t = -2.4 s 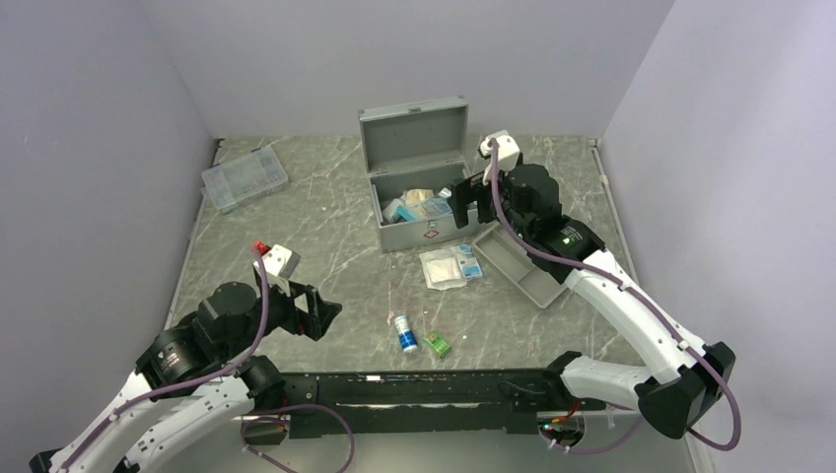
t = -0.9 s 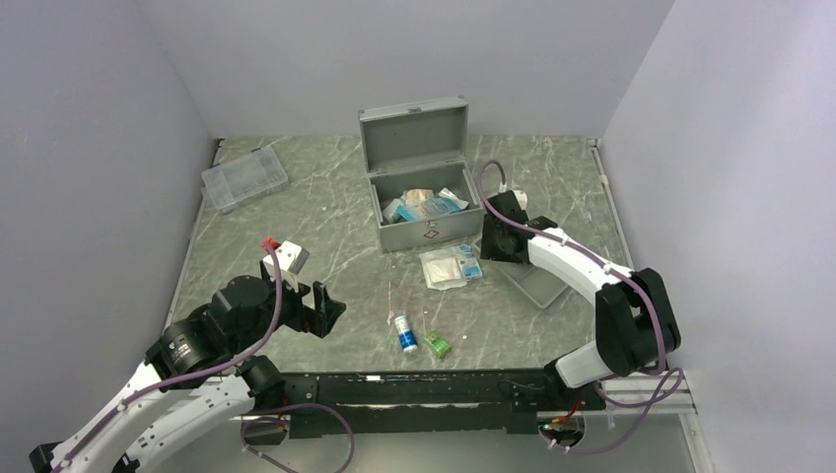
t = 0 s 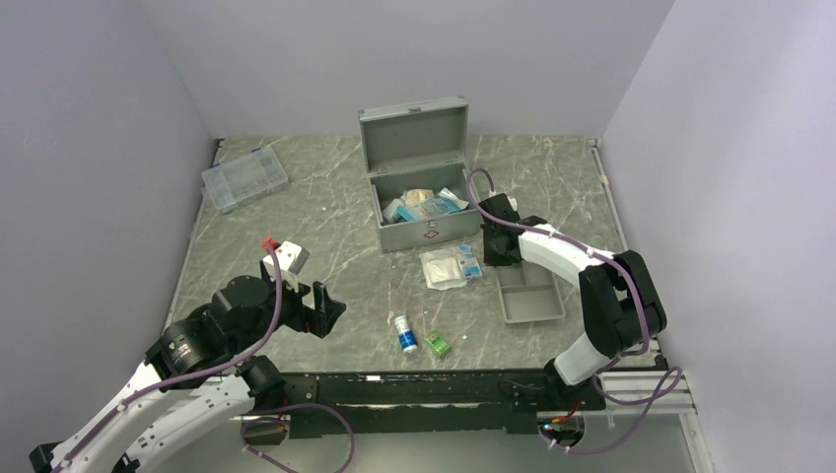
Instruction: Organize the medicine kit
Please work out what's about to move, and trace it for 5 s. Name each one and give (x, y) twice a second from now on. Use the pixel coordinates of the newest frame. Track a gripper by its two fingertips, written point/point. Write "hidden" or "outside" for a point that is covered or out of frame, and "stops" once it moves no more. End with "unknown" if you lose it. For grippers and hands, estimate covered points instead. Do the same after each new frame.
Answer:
grey divided tray: (528, 286) (518, 285) (481, 270) (419, 258) (378, 266) stops
robot's left gripper: (310, 288)/(344, 304) (310, 288)/(344, 304) (296, 286)/(331, 300) (259, 287)/(294, 292) (251, 288)/(287, 291) stops
robot's right gripper: (494, 262)/(496, 262) (499, 255)/(499, 255) (451, 257)/(451, 256) (395, 282)/(395, 282) (351, 287)/(351, 287) (353, 281)/(353, 280) (355, 287)/(355, 286) (357, 293)/(357, 287) (369, 272)/(376, 255) (437, 244)/(455, 235) (461, 254)/(479, 251)

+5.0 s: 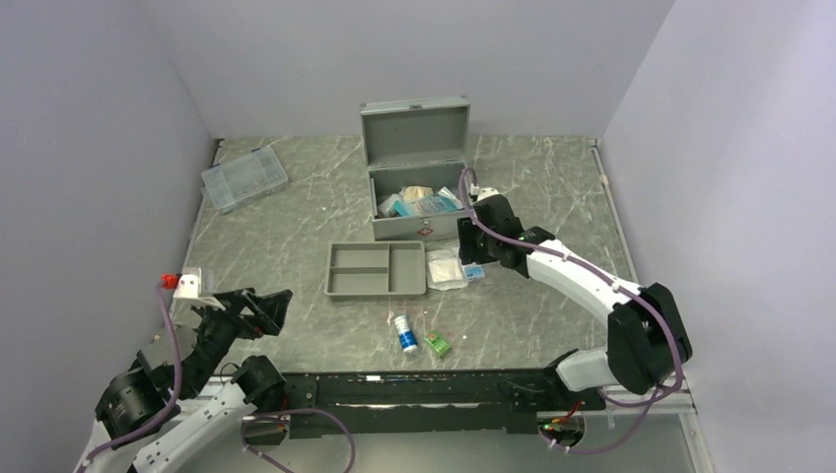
blue and clear sachet: (470, 263) (471, 262) (472, 260) (461, 258) (429, 257) (406, 260) (401, 265) (404, 265) (407, 270) stops
robot's right gripper: (461, 254)/(479, 251) (460, 261)/(474, 260) (470, 258)/(470, 258) (470, 248)/(470, 248) (427, 255)/(427, 255) (405, 264)/(405, 264) (399, 260)/(399, 260) (402, 259)/(402, 259) (409, 272)/(409, 272) (405, 270)/(406, 270) (405, 265)/(416, 267)

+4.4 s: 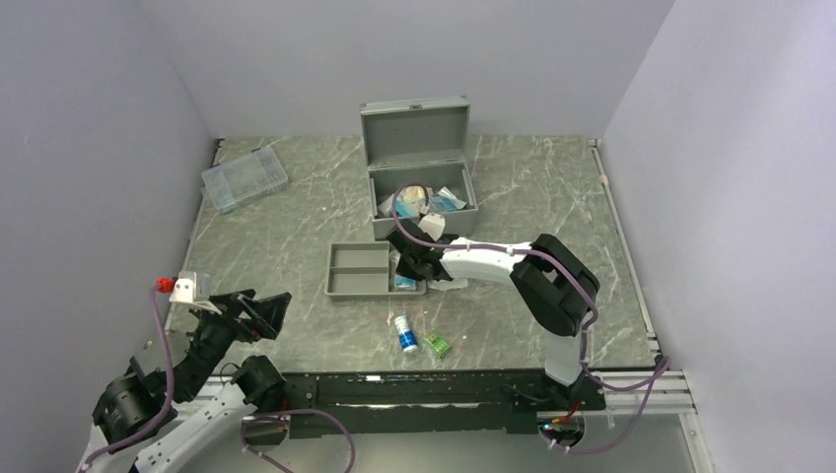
robot's right gripper: (405, 270)/(406, 270) (405, 266)/(415, 269) (408, 252)/(423, 255) (424, 275)/(444, 273) (421, 309)/(454, 294) (432, 340)/(457, 324) (432, 356)/(455, 338) (427, 350)/(444, 337) (430, 342)/(438, 336) (416, 305)/(424, 299) (384, 282)/(391, 275)

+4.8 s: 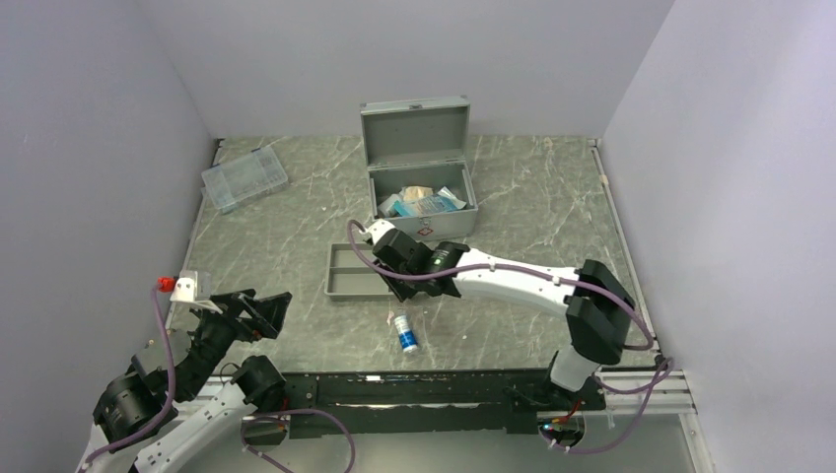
robot's right gripper: (396, 288)/(403, 282) (372, 283)/(377, 275) (367, 284)/(371, 275) (362, 287)/(367, 274) (361, 285)/(369, 263) (381, 294)/(407, 267) (402, 303)/(434, 285) (399, 316)/(425, 303) (390, 328)/(412, 317) (398, 334)/(410, 328) (395, 319)/(399, 317)

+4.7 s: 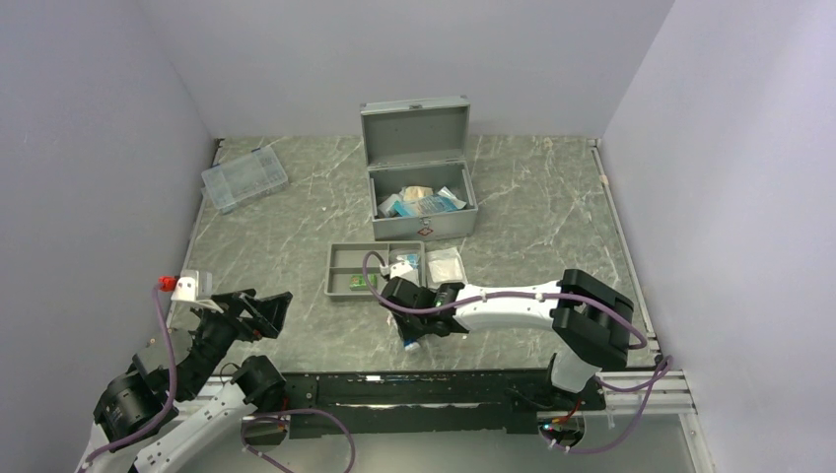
white bottle with blue label: (406, 332) hidden hidden hidden hidden hidden hidden (359, 259) stops
robot's right gripper: (402, 331)/(406, 329) (385, 297)/(389, 294) (377, 266)/(380, 262) (364, 253)/(366, 248) (363, 255)/(364, 250) (360, 260)/(362, 250) (359, 261)/(362, 246) (381, 240)/(396, 220) (434, 243)/(457, 235) (439, 264)/(461, 261) (441, 271)/(451, 271)

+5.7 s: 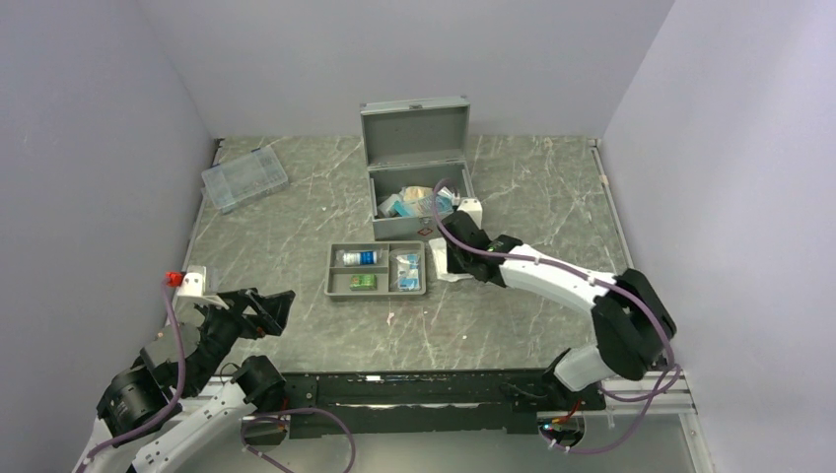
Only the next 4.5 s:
white gauze packet: (448, 259) (439, 217) (431, 191) (426, 193) (424, 200) stops
robot's right gripper: (455, 260)/(455, 260) (455, 227)/(455, 227) (437, 187)/(437, 187) (435, 204)/(435, 204) (428, 202)/(444, 201) (427, 173)/(447, 172) (393, 239)/(412, 235) (377, 271)/(394, 267) (382, 276)/(394, 274) (386, 271)/(388, 270)

